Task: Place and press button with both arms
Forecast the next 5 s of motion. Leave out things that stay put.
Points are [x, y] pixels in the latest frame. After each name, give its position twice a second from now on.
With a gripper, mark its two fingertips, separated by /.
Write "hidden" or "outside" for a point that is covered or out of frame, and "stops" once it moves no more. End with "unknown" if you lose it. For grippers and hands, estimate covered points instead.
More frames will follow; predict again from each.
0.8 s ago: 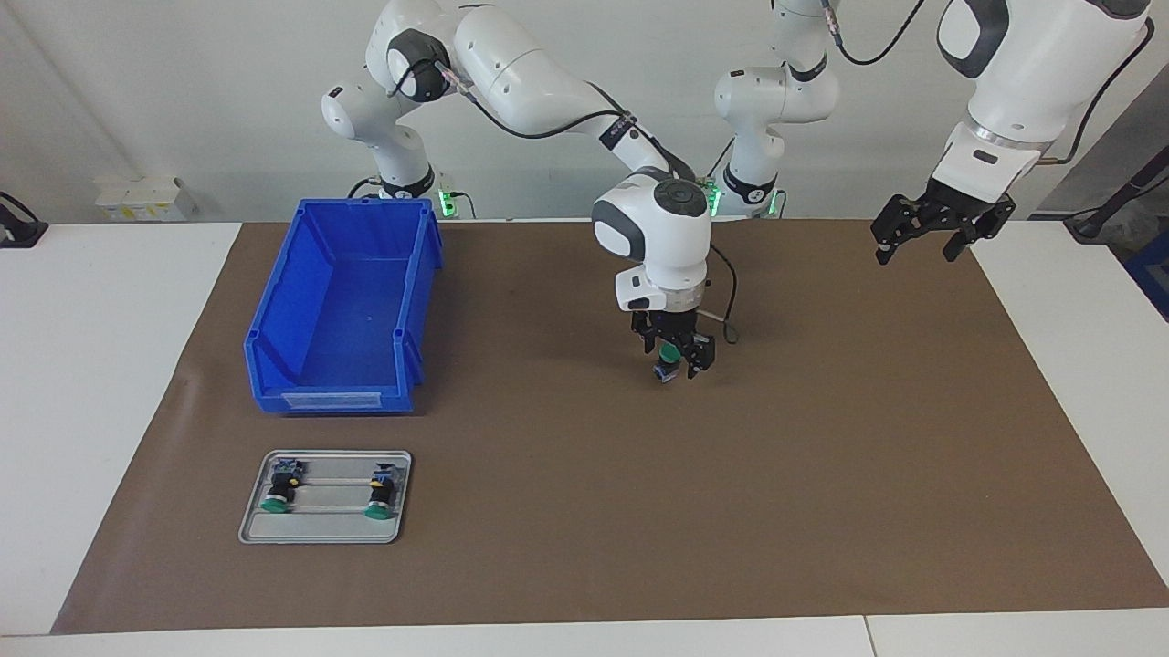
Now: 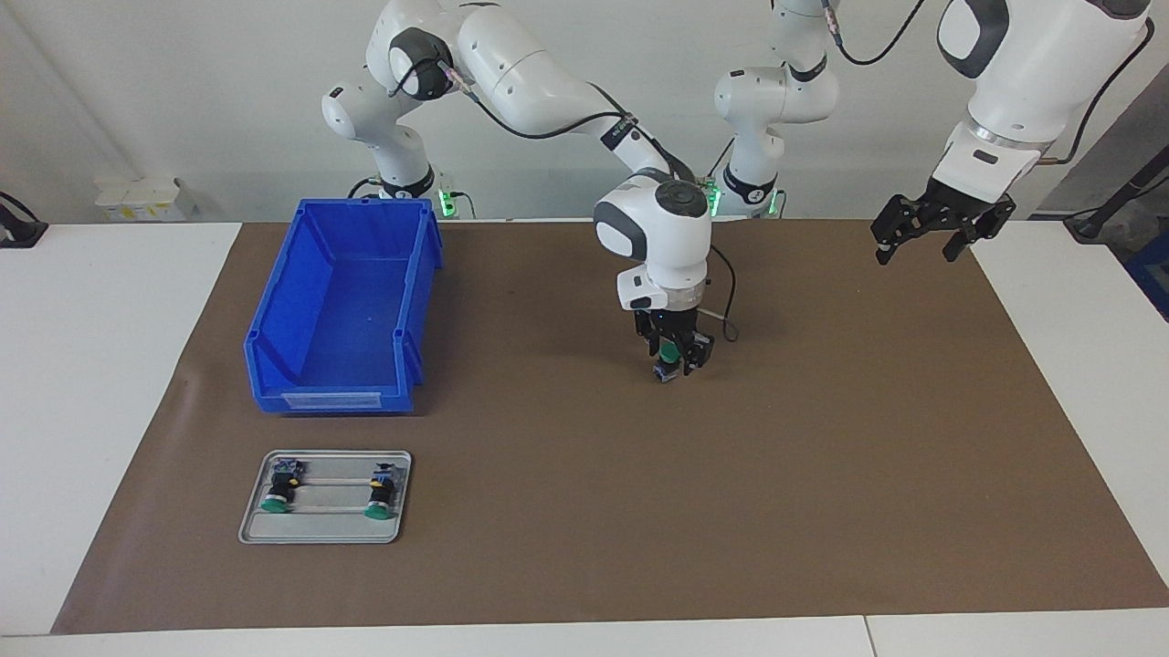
green push button: [667, 363] [667, 363] [588, 362] [504, 361] [421, 360] [338, 360] [335, 341] [341, 341] [349, 351] stops
robot's right gripper: [656, 355]/[687, 373] [655, 363]/[679, 376] [655, 370]/[671, 378] [570, 372]/[590, 377] [407, 362]/[430, 364] [308, 363]/[330, 361] [332, 344]/[352, 343] [338, 348]/[357, 347] [345, 358]/[362, 357] [322, 360]/[365, 357] [269, 317]/[329, 314]

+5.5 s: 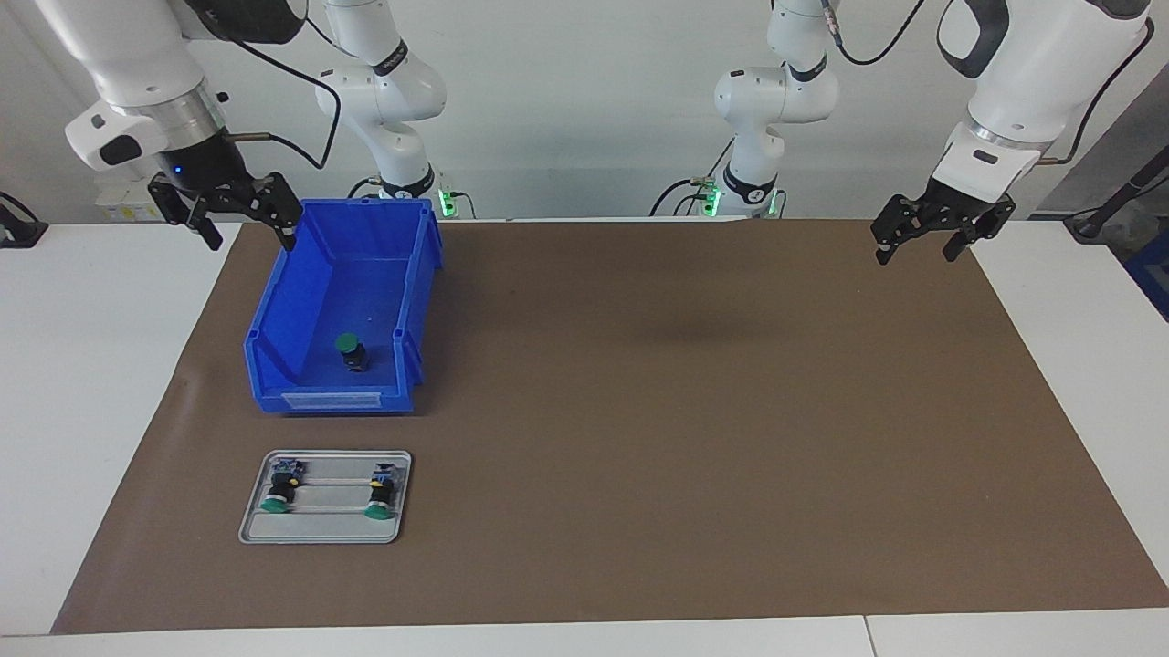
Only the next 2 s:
robot's right gripper: [218, 242]/[287, 243] [223, 238]/[290, 242] [245, 235]/[312, 236] stops

